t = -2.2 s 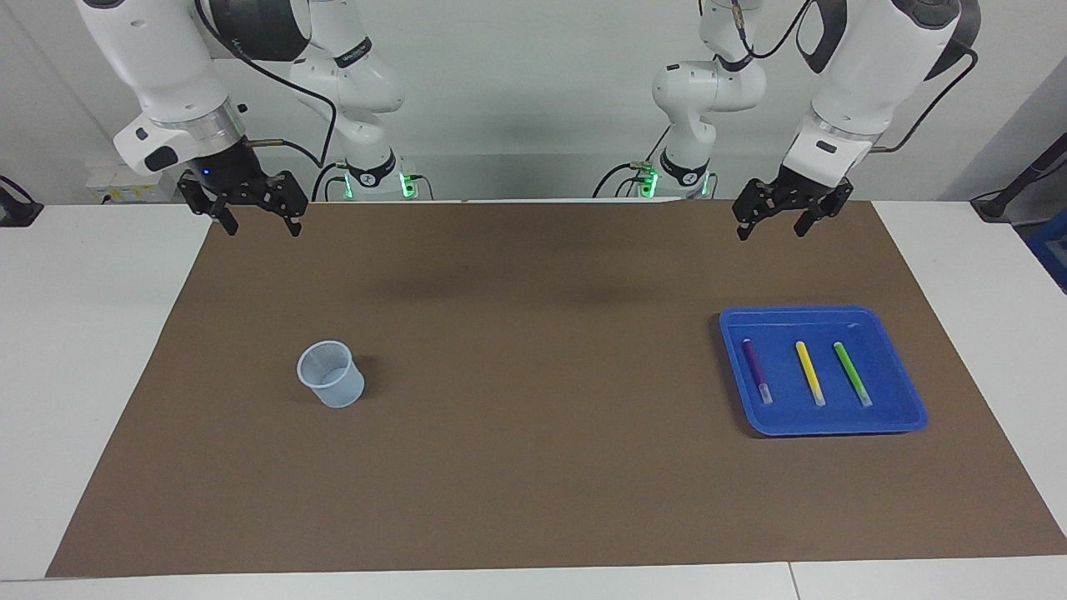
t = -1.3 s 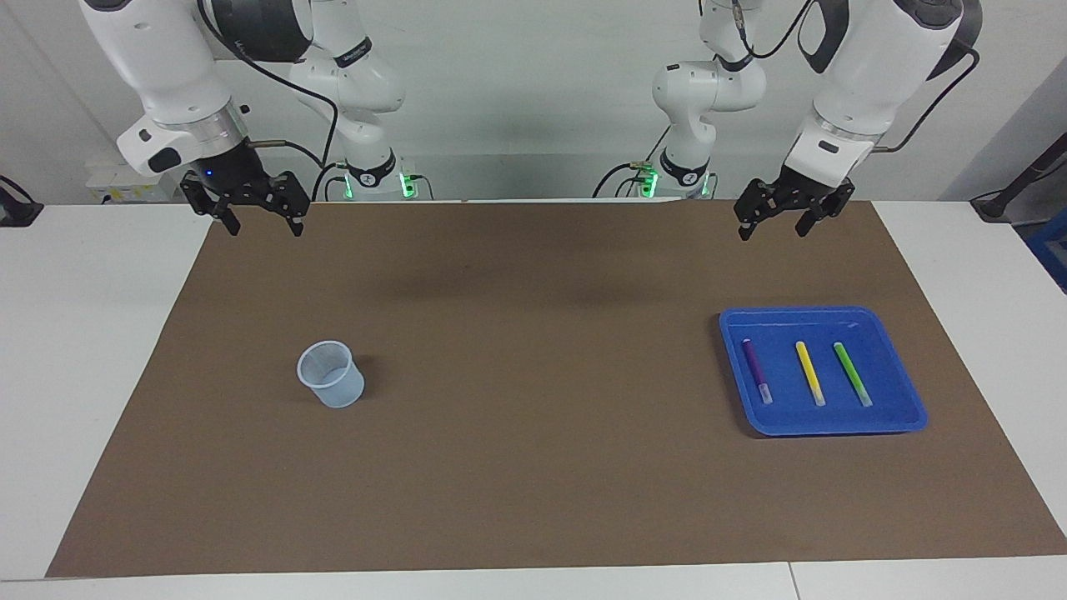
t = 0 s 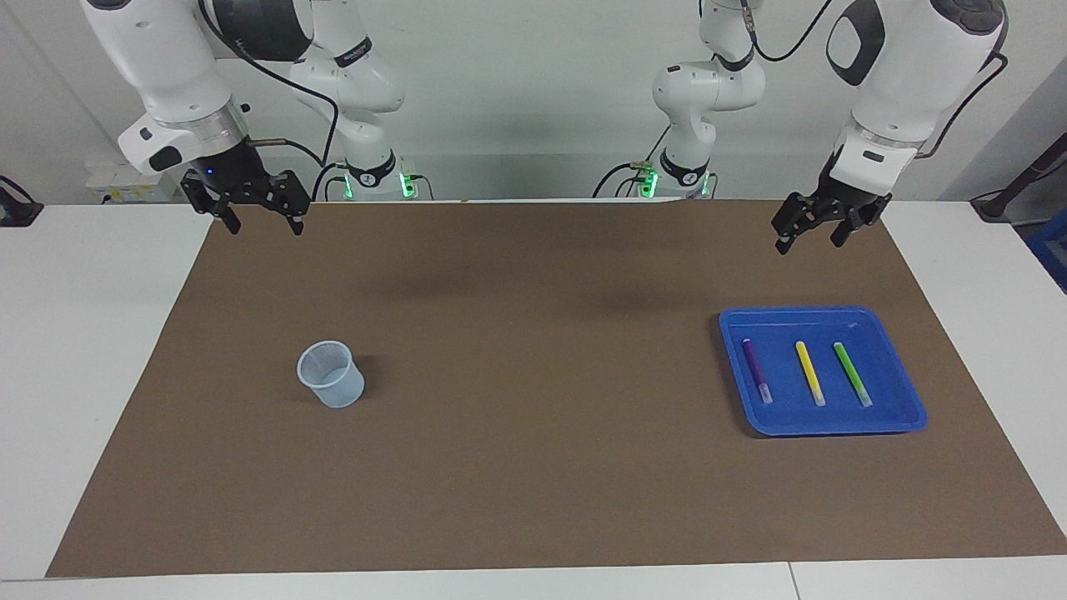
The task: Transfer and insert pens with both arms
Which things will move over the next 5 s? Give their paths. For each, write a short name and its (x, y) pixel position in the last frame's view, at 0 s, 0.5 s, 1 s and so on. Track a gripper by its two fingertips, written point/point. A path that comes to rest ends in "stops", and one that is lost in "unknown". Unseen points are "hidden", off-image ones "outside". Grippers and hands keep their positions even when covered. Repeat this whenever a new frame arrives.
purple pen: (757, 372) (757, 372) (757, 372) (757, 372) (757, 372) (757, 372) (757, 372) (758, 371) (766, 367) (764, 356) (723, 345)
robot's left gripper: (785, 250)/(836, 243) (784, 282)/(834, 275) (797, 339)/(847, 333) (781, 368)/(827, 363) (762, 379)/(807, 375) (752, 376)/(793, 372) (751, 377)/(776, 375) (754, 377)/(762, 376) (764, 372)/(773, 371) (770, 361)/(778, 359) (721, 353)/(727, 348)
robot's right gripper: (239, 229)/(297, 231) (239, 229)/(297, 230) (240, 230)/(298, 231) (241, 228)/(299, 229) (234, 222)/(294, 222) (236, 221)/(295, 219) (239, 214)/(298, 212) (239, 214)/(298, 212) (238, 214)/(297, 212) (237, 213)/(296, 211) (274, 214)/(326, 203)

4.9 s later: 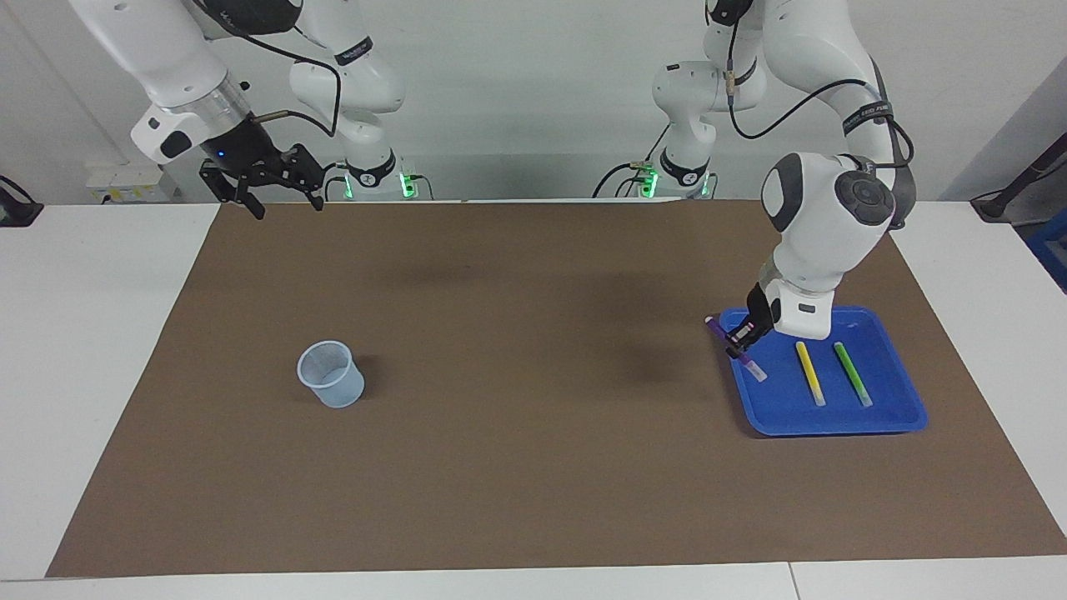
purple pen: (735, 348) (696, 339) (672, 335) (640, 328) (589, 316) (514, 295) (512, 295) (506, 298) stops
robot's left gripper: (735, 356)/(741, 352) (690, 344)/(693, 338) (674, 343)/(674, 335) (648, 338)/(646, 330) (588, 325)/(586, 317) (511, 301)/(511, 295) (513, 305)/(512, 298) (506, 305)/(506, 299) stops
robot's right gripper: (263, 214)/(318, 207) (309, 211)/(355, 192) (357, 229)/(402, 203) (393, 281)/(433, 251) (424, 322)/(463, 291) (445, 323)/(482, 292) (433, 309)/(462, 280) (451, 303)/(476, 278) (463, 299)/(482, 280) stops

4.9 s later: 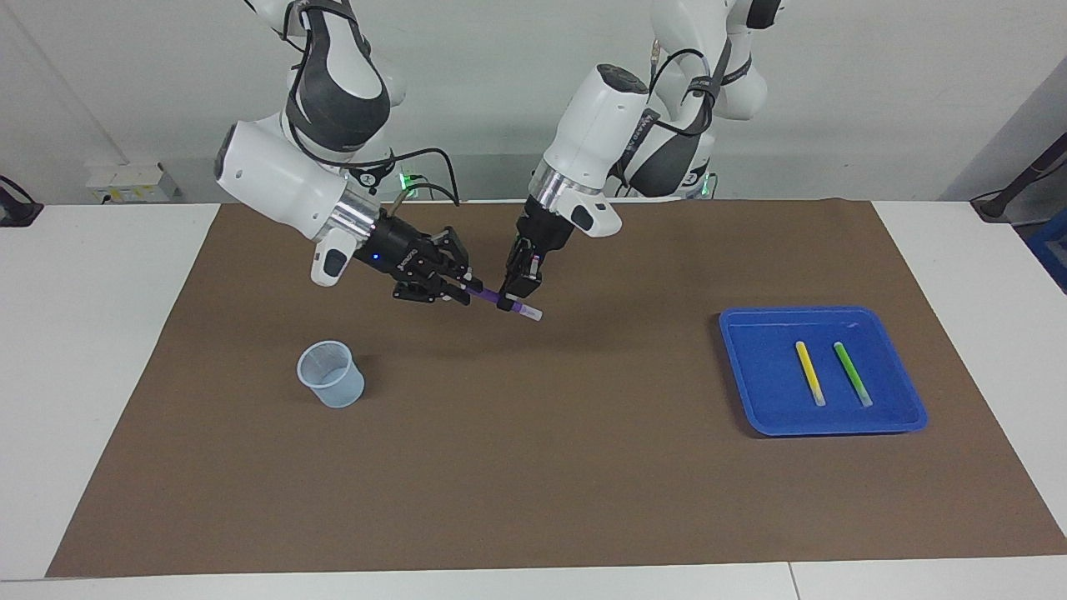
purple pen: (502, 300) (502, 302) (500, 303) (457, 306) (368, 316) (303, 331) (298, 350) (312, 363) (319, 371) stops
robot's left gripper: (503, 310)/(502, 304) (502, 311)/(501, 305) (502, 312)/(501, 306) (506, 318)/(503, 299) (543, 335)/(532, 302) (599, 355)/(595, 320) (673, 354)/(684, 319) (771, 346)/(795, 321) (820, 340)/(862, 328) (808, 369)/(853, 363) (808, 385)/(853, 382)
robot's right gripper: (469, 300)/(481, 289) (477, 300)/(488, 289) (479, 298)/(487, 290) (441, 301)/(450, 294) (346, 309)/(357, 304) (287, 323)/(298, 319) (288, 343)/(300, 339) (299, 356)/(310, 353) (272, 358)/(320, 342) (233, 310)/(293, 293) (210, 260)/(274, 245)

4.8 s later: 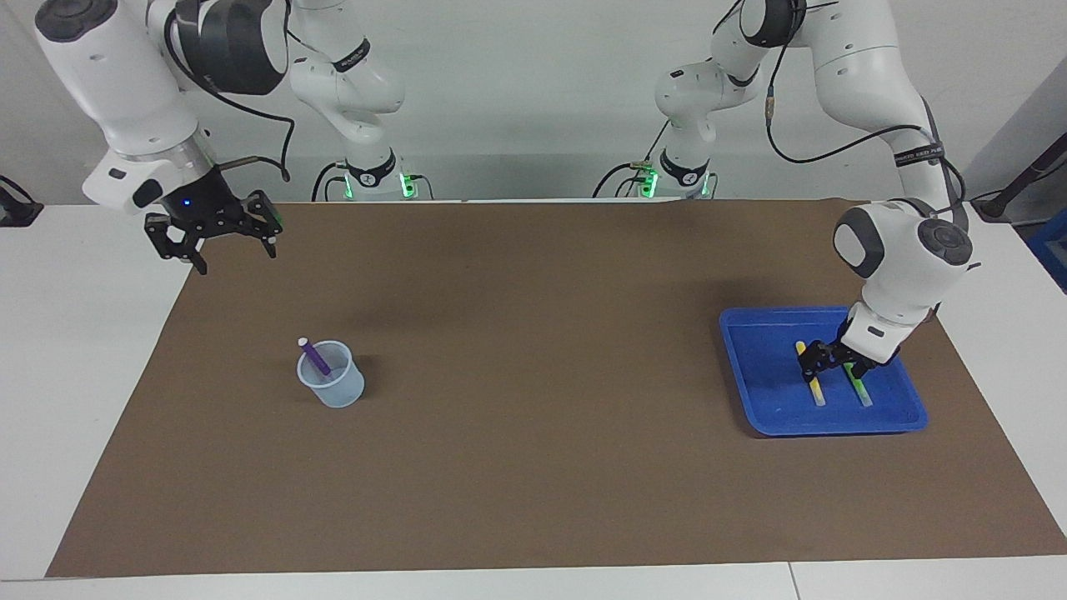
yellow pen: (810, 373) (810, 373) (810, 373) (806, 371) (806, 369) (797, 369) (755, 366) (677, 352) (599, 335) (539, 317) (500, 303)
robot's left gripper: (810, 380)/(855, 376) (796, 386)/(837, 384) (797, 386)/(823, 385) (802, 387)/(809, 387) (810, 383)/(818, 382) (802, 383)/(809, 381) (769, 383)/(775, 379) (683, 366)/(686, 360) (606, 349)/(608, 342) (545, 334)/(545, 327) (506, 315)/(507, 308)
robot's right gripper: (207, 271)/(271, 256) (221, 261)/(283, 247) (229, 258)/(289, 245) (230, 257)/(290, 244) (231, 258)/(290, 244) (244, 259)/(299, 243) (303, 263)/(351, 241) (390, 268)/(430, 245) (446, 279)/(480, 260) (467, 294)/(501, 278) (470, 297)/(501, 282)

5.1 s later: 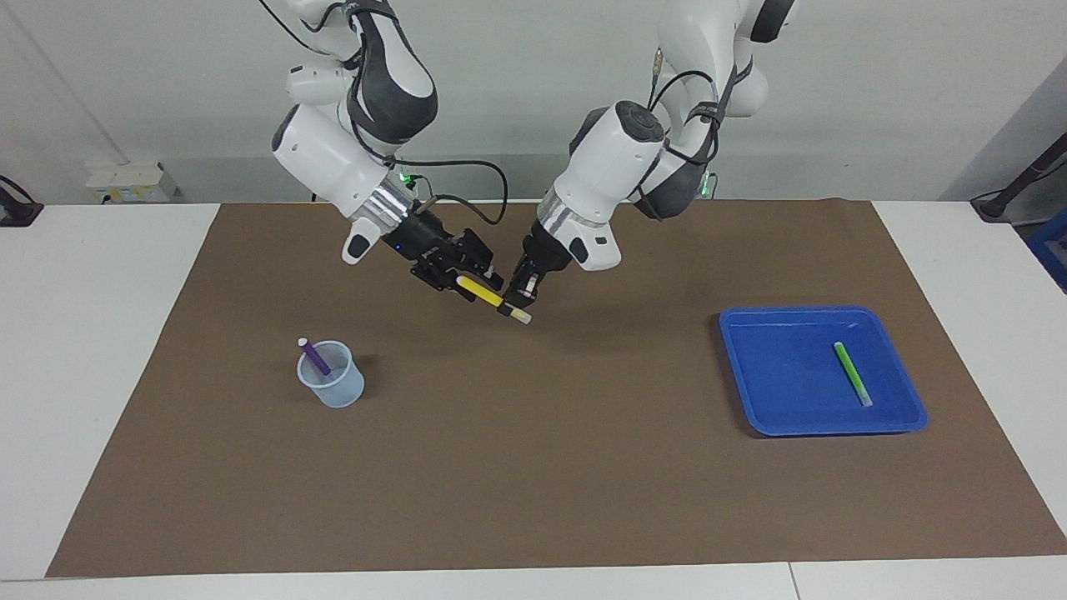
yellow pen: (493, 300) (491, 299) (489, 299) (487, 300) (484, 300) (474, 301) (403, 306) (326, 319) (316, 334) (313, 348) (321, 366)
robot's left gripper: (503, 314)/(504, 308) (499, 312)/(501, 306) (498, 312)/(500, 306) (497, 314)/(499, 308) (497, 314)/(499, 308) (501, 322)/(505, 305) (554, 331)/(554, 303) (620, 348)/(621, 319) (693, 342)/(705, 318) (757, 341)/(780, 320) (814, 335)/(849, 316)
robot's right gripper: (475, 297)/(500, 286) (474, 300)/(492, 292) (468, 301)/(482, 294) (471, 300)/(484, 293) (474, 298)/(481, 294) (462, 302)/(470, 298) (382, 306)/(393, 303) (306, 320)/(319, 318) (295, 333)/(307, 331) (301, 341)/(314, 339) (280, 342)/(331, 335)

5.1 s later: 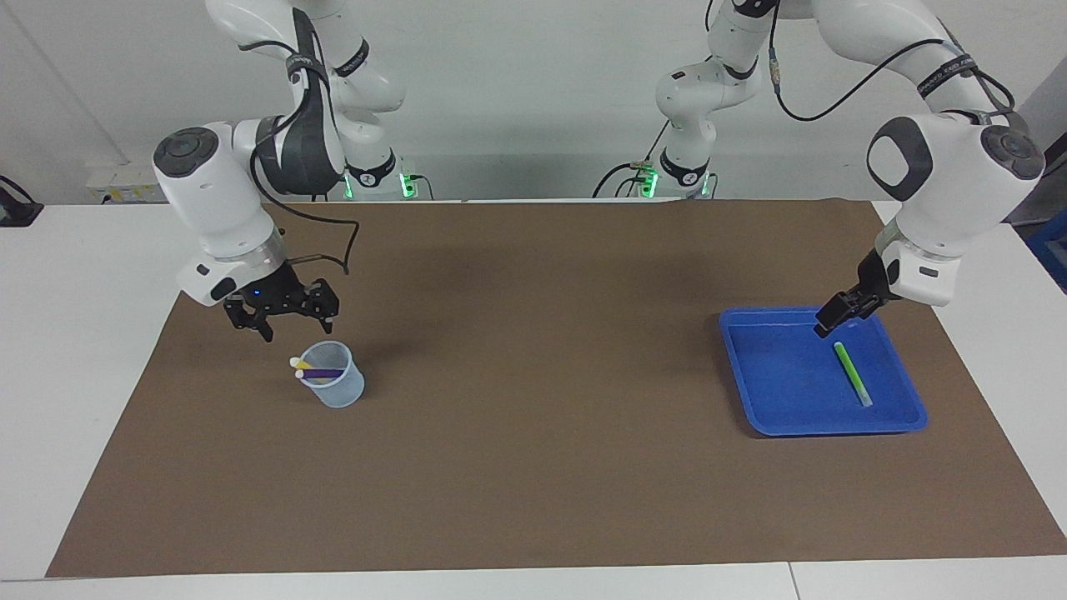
green pen: (852, 373) (852, 373) (852, 373) (852, 373) (852, 373) (850, 374) (846, 375) (849, 375) (838, 376) (804, 375) (782, 370)
robot's left gripper: (824, 334)/(862, 316) (847, 338)/(895, 328) (847, 368)/(894, 362) (851, 379)/(897, 374) (836, 380)/(877, 375) (838, 381)/(867, 378) (845, 381)/(854, 381) (848, 381)/(856, 381) (842, 384)/(849, 382) (808, 384)/(814, 381) (753, 377)/(757, 372)
robot's right gripper: (272, 337)/(327, 329) (236, 284)/(298, 279) (238, 237)/(300, 232) (240, 244)/(301, 239) (246, 241)/(306, 235) (243, 242)/(303, 236) (245, 243)/(304, 237) (239, 244)/(297, 239) (242, 248)/(299, 242) (267, 254)/(321, 245) (322, 266)/(367, 253)

